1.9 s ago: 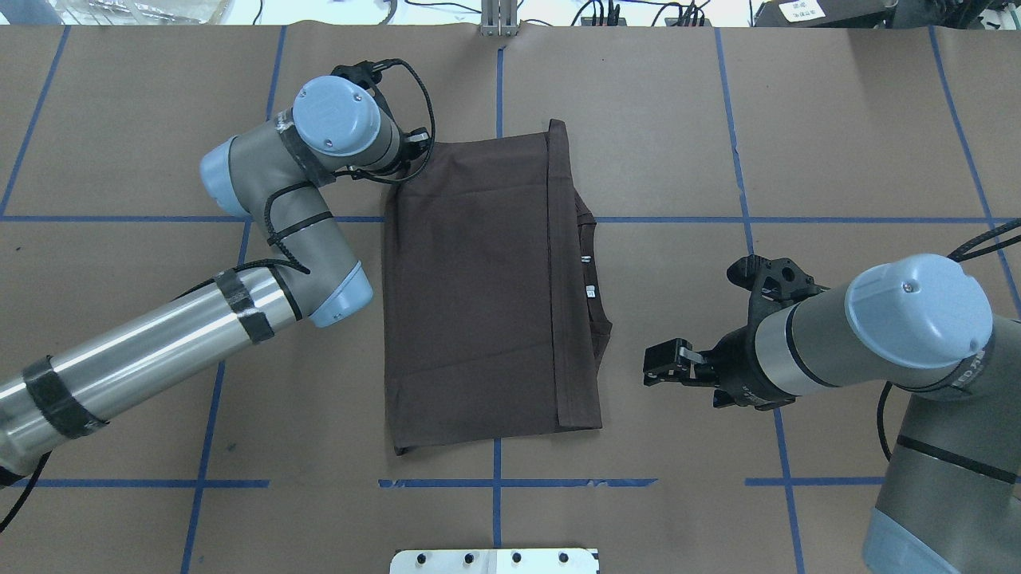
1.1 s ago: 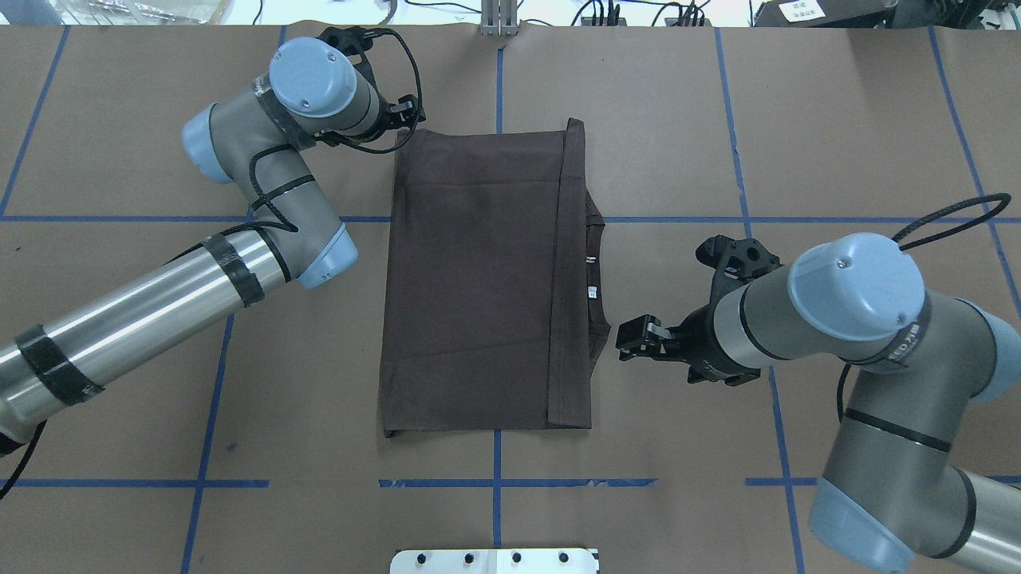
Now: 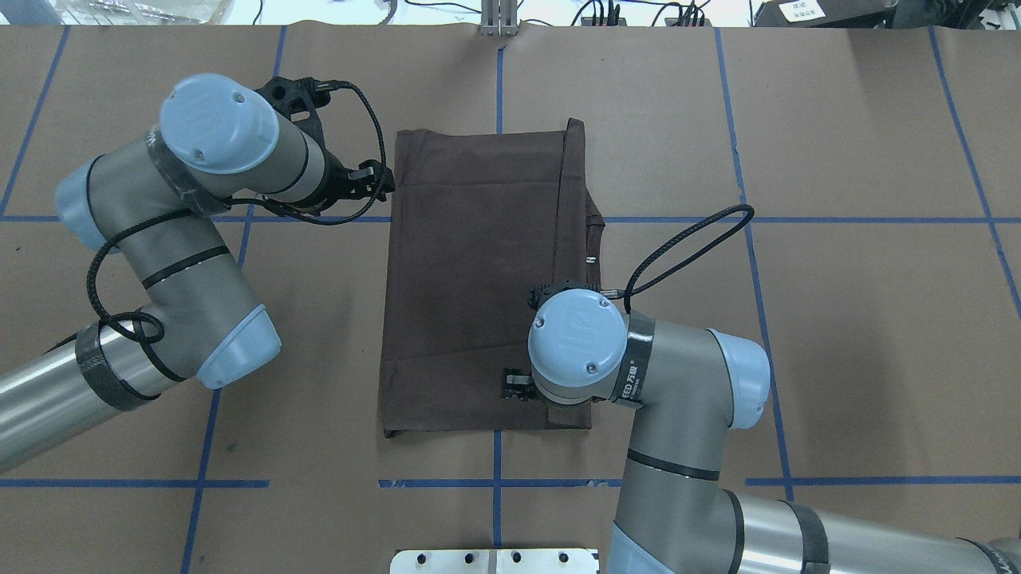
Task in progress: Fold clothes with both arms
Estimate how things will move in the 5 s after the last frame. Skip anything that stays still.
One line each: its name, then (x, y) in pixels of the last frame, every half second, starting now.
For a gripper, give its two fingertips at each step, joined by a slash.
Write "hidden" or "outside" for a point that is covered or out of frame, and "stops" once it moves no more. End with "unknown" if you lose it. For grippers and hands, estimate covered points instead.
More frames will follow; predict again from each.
robot's left gripper: (321, 207)/(381, 194) (324, 216)/(384, 204) (324, 218)/(384, 206) (324, 219)/(384, 207) (331, 229)/(391, 217) (342, 238)/(401, 224) stops
robot's right gripper: (530, 393)/(593, 394) (528, 404)/(590, 405) (544, 410)/(605, 410) (559, 409)/(621, 406) (589, 403)/(652, 398) (641, 398)/(705, 392) (591, 353)/(656, 344) (547, 351)/(608, 340) (550, 373)/(608, 360) (559, 376)/(617, 363) (571, 372)/(628, 360)

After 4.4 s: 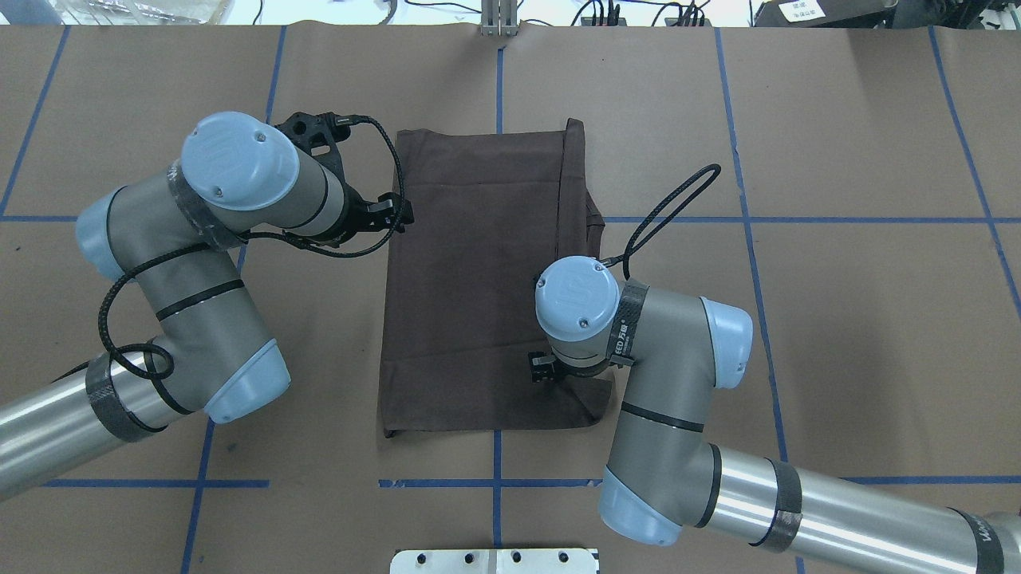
robot's left gripper: (340, 239)/(400, 226) (341, 239)/(401, 226) (344, 238)/(404, 225) (345, 238)/(404, 224) (357, 281)/(416, 262) (369, 401)/(424, 368) (373, 438)/(422, 405) (379, 435)/(419, 408) (405, 420)/(407, 419) stops
robot's right gripper: (558, 376)/(616, 363) (569, 373)/(627, 361) (597, 369)/(655, 356) (670, 376)/(730, 360) (644, 343)/(708, 329) (609, 327)/(676, 318) (606, 326)/(674, 318) (607, 326)/(674, 318) (607, 326)/(675, 318) (592, 343)/(661, 351) (552, 372)/(606, 407)

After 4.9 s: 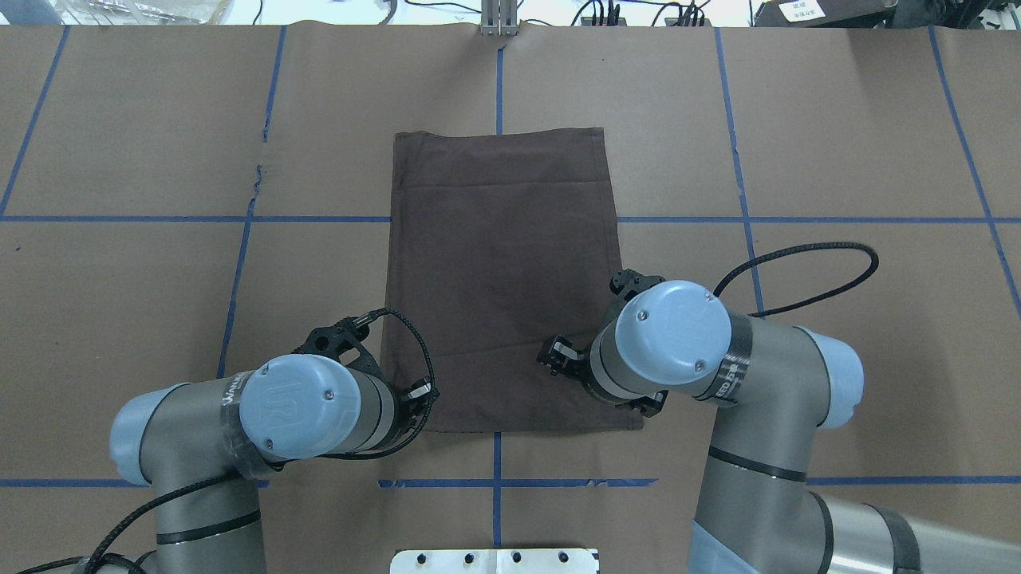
dark brown T-shirt: (507, 284) (507, 284) (507, 284) (507, 284) (507, 284) (509, 285) (511, 286) (510, 297) (506, 310) (502, 323) (494, 327)
robot's left gripper: (409, 417)/(410, 416) (410, 416)/(411, 415) (410, 414)/(411, 413) (409, 410)/(411, 409) (409, 408)/(410, 407) (408, 407)/(409, 406) (407, 405)/(409, 405) (407, 406)/(408, 405) (400, 413)/(402, 412) (403, 478)/(404, 477) (394, 483)/(396, 482)
robot's right gripper: (558, 370)/(617, 400) (550, 373)/(597, 414) (554, 385)/(600, 427) (557, 399)/(604, 440) (560, 407)/(607, 447) (561, 410)/(602, 445) (567, 415)/(590, 433) (571, 412)/(573, 413) (569, 405)/(570, 406) (566, 428)/(568, 429) (564, 427)/(566, 428)

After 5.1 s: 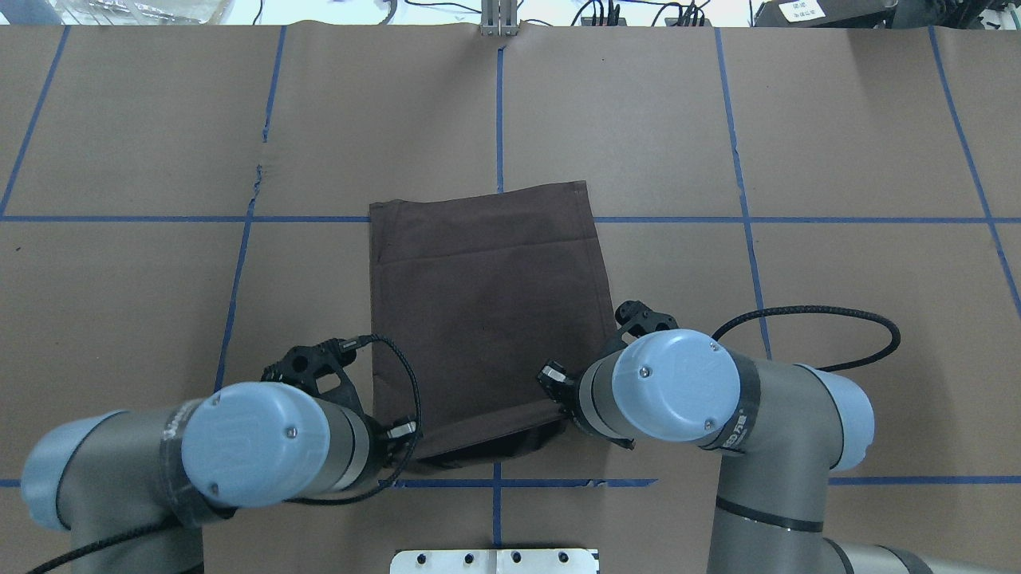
dark brown T-shirt: (491, 328) (491, 294) (493, 282) (488, 272) (490, 265) (491, 259) stops
robot's left gripper: (386, 452)/(387, 452) (380, 340)/(381, 340) (388, 283)/(390, 282) (391, 248)/(392, 248) (366, 156)/(385, 148) (290, 107)/(344, 89) (224, 89)/(285, 81) (37, 63)/(107, 73) outside outside outside
robot's right gripper: (567, 407)/(568, 408) (565, 332)/(566, 334) (544, 280)/(546, 281) (535, 240)/(537, 241) (546, 159)/(555, 164) (567, 106)/(613, 118) (654, 83)/(711, 90) (870, 102)/(926, 98) outside outside outside

